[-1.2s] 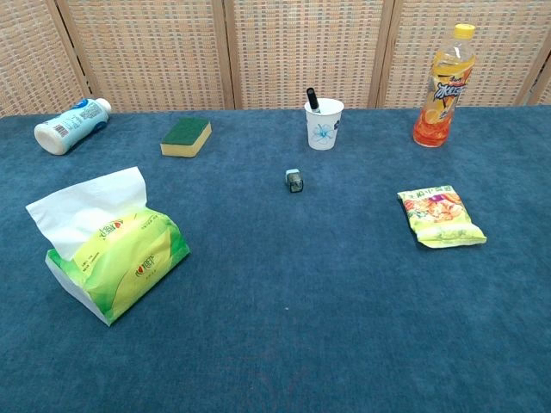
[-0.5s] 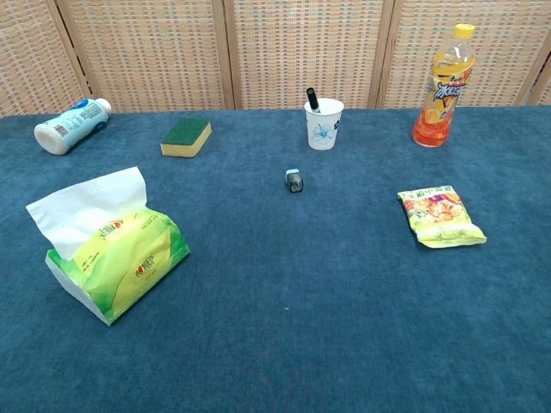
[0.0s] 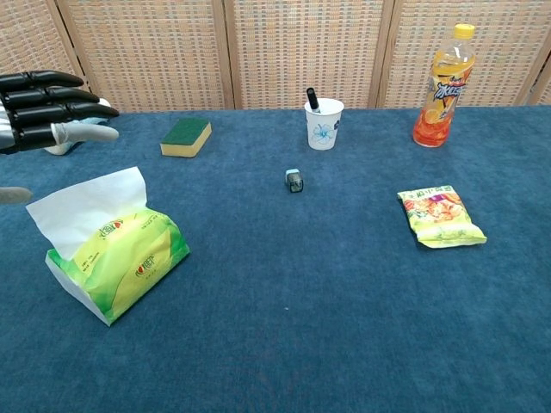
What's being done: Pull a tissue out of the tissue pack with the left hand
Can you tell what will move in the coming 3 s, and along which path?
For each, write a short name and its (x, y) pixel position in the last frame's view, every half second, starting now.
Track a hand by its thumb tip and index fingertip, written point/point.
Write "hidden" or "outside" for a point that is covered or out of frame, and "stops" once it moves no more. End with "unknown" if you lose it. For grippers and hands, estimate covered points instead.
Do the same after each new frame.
white tissue sheet: (91, 211) (93, 212) (98, 192) (91, 140) (69, 124) (56, 195) (48, 216)
left five-fingered robot hand: (30, 194)/(117, 135) (78, 214)/(163, 191) (84, 169)/(125, 159) (59, 94)/(70, 88) (27, 80)/(37, 70) (33, 142)/(43, 135) outside

